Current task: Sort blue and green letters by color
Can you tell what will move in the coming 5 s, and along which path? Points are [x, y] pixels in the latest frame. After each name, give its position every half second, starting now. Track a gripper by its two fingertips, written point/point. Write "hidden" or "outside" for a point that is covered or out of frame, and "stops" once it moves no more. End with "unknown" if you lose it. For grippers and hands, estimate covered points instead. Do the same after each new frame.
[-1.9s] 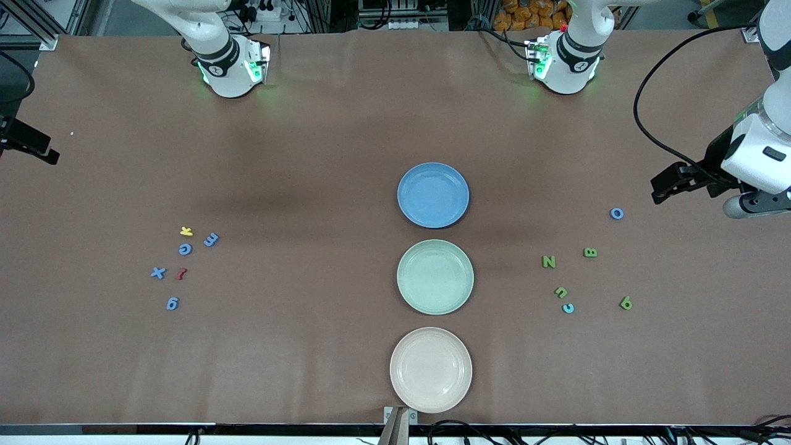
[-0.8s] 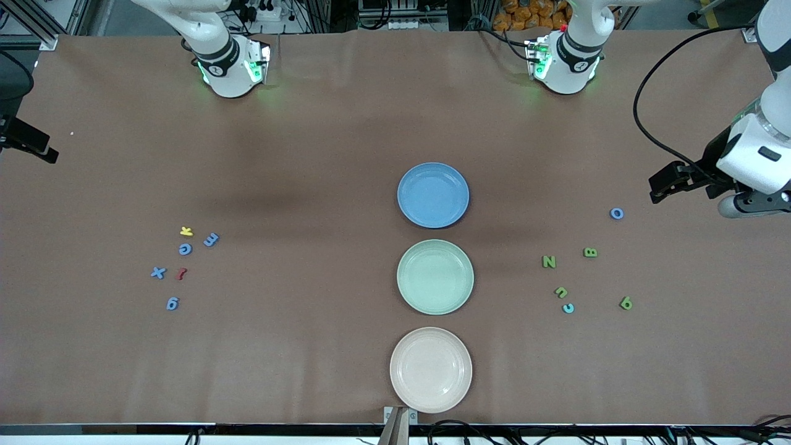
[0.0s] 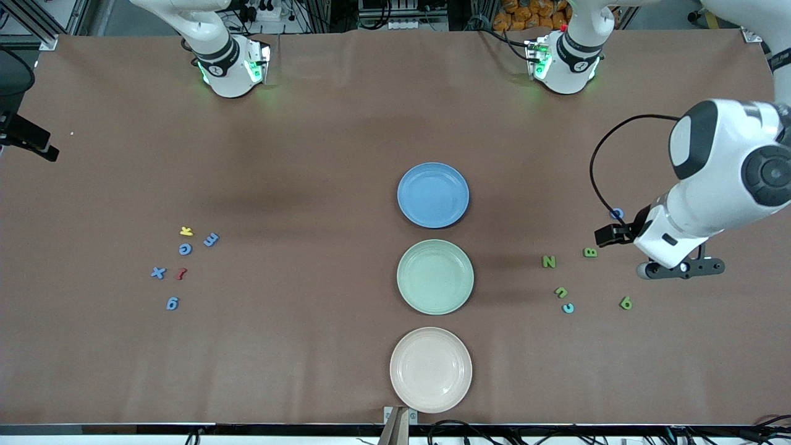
robot's left gripper: [602, 243]/[644, 240] [607, 266]/[644, 261] [607, 268]/[644, 273] [605, 266]/[640, 279] [610, 270]/[644, 286] [606, 276]/[637, 295] [607, 278]/[635, 302] [608, 287]/[636, 311] [609, 290]/[636, 314] [611, 294]/[632, 313] [619, 303]/[627, 310]
robot's right gripper: [3, 153]/[55, 157] outside/[52, 158] outside/[49, 161] [2, 161]/[53, 166] [8, 164]/[59, 168] [14, 168]/[64, 172] [21, 174]/[72, 177] [24, 177]/[74, 180] stops

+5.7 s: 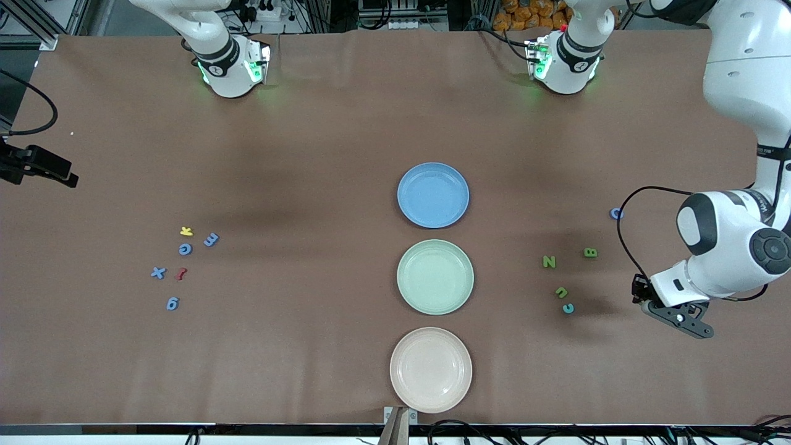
green letter b: [638, 298] hidden hidden hidden hidden hidden hidden hidden [450, 274] stops
robot's left gripper: [635, 301]/[645, 306] [622, 301]/[633, 304] [581, 296]/[591, 298] [537, 286]/[548, 286] [488, 278]/[498, 277] [457, 277]/[466, 275] [452, 285]/[477, 279] [482, 287]/[514, 279] [526, 291]/[557, 279] [554, 297]/[579, 278] [549, 297]/[573, 277]
robot's right gripper: [25, 180]/[75, 183] [25, 180]/[75, 183] [31, 203]/[80, 205] [37, 218]/[85, 220] [85, 229]/[128, 229] [153, 211]/[185, 223] [173, 211]/[197, 230] [197, 219]/[215, 242] [200, 223]/[217, 245] [205, 230]/[217, 247] [209, 237]/[214, 243]

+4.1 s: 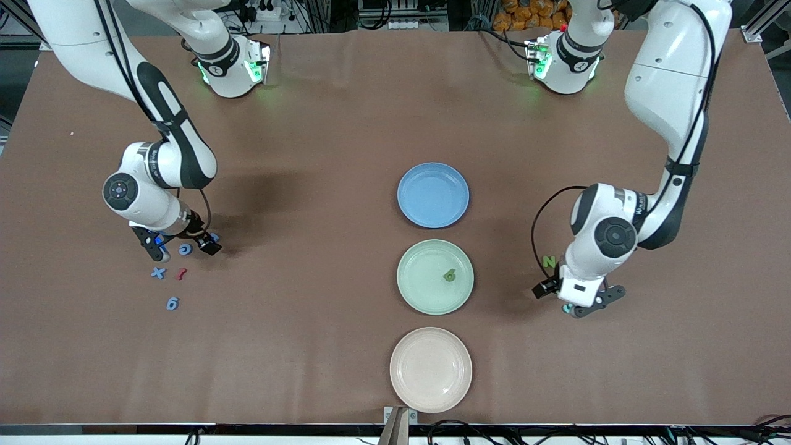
blue letter E: [211, 239] [211, 239] [211, 239] [230, 233] hidden hidden hidden hidden [433, 190] stops
robot's left gripper: [541, 294]/[569, 279] [552, 297]/[577, 277] [549, 298]/[572, 278] [548, 300]/[572, 280] [554, 301]/[568, 289] [557, 299]/[563, 293] [538, 302]/[545, 297] [488, 291]/[495, 285] [449, 275]/[456, 269] [446, 282]/[471, 263] [486, 284]/[515, 270]
robot's right gripper: [201, 226]/[217, 247] [207, 233]/[216, 245] [209, 237]/[214, 243] [218, 233]/[227, 236] [288, 212]/[297, 211] [365, 195]/[374, 190] [421, 187]/[429, 182] [414, 177]/[439, 167] [358, 185]/[391, 178] [268, 206]/[303, 208] [183, 220]/[218, 224]

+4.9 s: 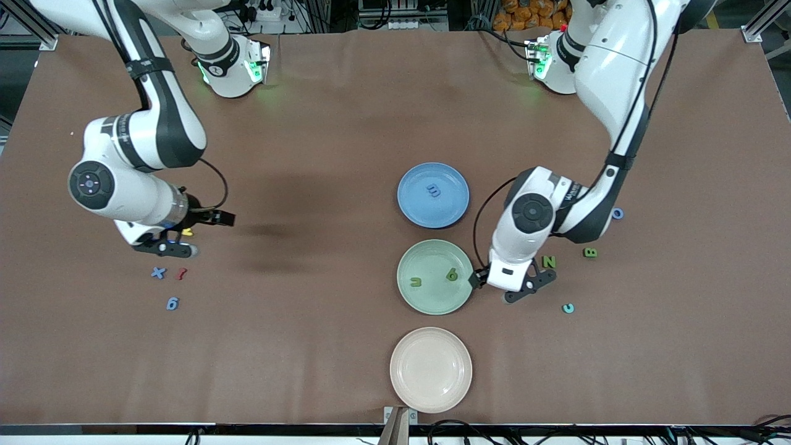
green letter N: [549, 261] hidden hidden [549, 261] hidden hidden [545, 267] [523, 272] [486, 271] [449, 266] [438, 274]
robot's left gripper: [477, 285]/[506, 269] [504, 274]/[536, 265] [522, 266]/[555, 264] [531, 262]/[563, 263] [532, 260]/[564, 262] [535, 261]/[560, 262] [541, 263]/[552, 264] [522, 276]/[533, 274] [472, 273]/[483, 270] [447, 269]/[462, 262] [455, 273]/[485, 260]
robot's right gripper: [200, 217]/[234, 221] [150, 233]/[185, 239] [135, 240]/[167, 245] [137, 245]/[167, 251] [140, 258]/[169, 264] [139, 268]/[168, 274] [147, 273]/[163, 277] [150, 274]/[160, 277] [153, 273]/[163, 275] [159, 272]/[170, 274] [218, 263]/[229, 265]

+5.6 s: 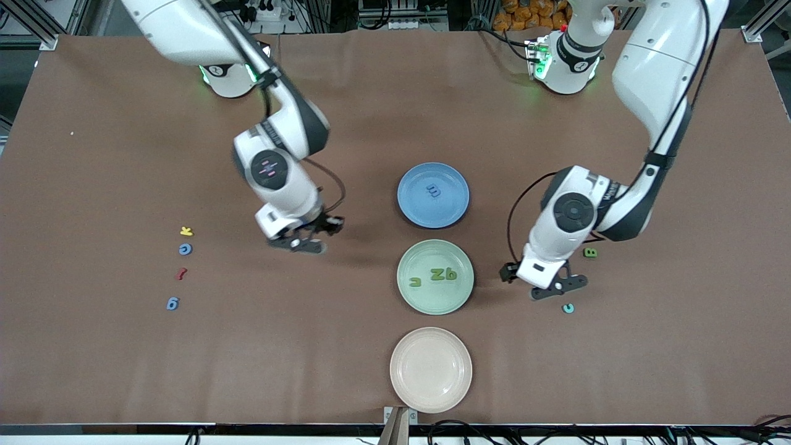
green capital letter B: [590, 252] [590, 252] [590, 252] [590, 252] [590, 252] [590, 252] [578, 257] [561, 263] [545, 269] [518, 271] [489, 274]
robot's left gripper: [510, 280]/[542, 271] [556, 263]/[590, 262] [571, 255]/[604, 258] [576, 253]/[609, 257] [577, 249]/[609, 254] [576, 250]/[606, 254] [583, 253]/[595, 255] [573, 262]/[585, 263] [538, 272]/[550, 271] [477, 260]/[489, 258] [448, 262]/[460, 259]
robot's right gripper: [319, 230]/[331, 232] [391, 196]/[403, 196] [431, 185]/[444, 185] [421, 186]/[453, 188] [363, 235]/[396, 241] [252, 272]/[286, 278] [180, 284]/[214, 292] [155, 281]/[189, 284] [143, 287]/[177, 289] [158, 296]/[189, 299] [158, 298]/[188, 302]

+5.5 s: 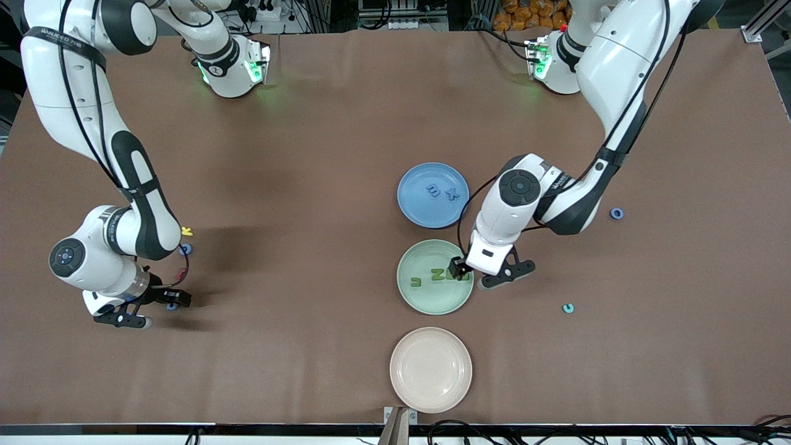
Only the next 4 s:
blue letter g: [172, 303] [169, 304] [170, 307] [188, 308] [211, 303] hidden hidden hidden hidden
robot's left gripper: [458, 276]/[482, 267] [505, 289]/[536, 274] [543, 279]/[577, 265] [587, 242]/[624, 233] [627, 215]/[667, 205] [659, 197]/[706, 189] [651, 185]/[701, 180] [647, 178]/[697, 175] [644, 177]/[694, 175]
robot's right gripper: [163, 300]/[187, 303] [163, 302]/[174, 303] [164, 303]/[173, 304] [179, 308]/[188, 309] [243, 288]/[252, 290] [341, 240]/[350, 241] [395, 199]/[405, 198] [426, 182]/[436, 180] [417, 186]/[447, 182]

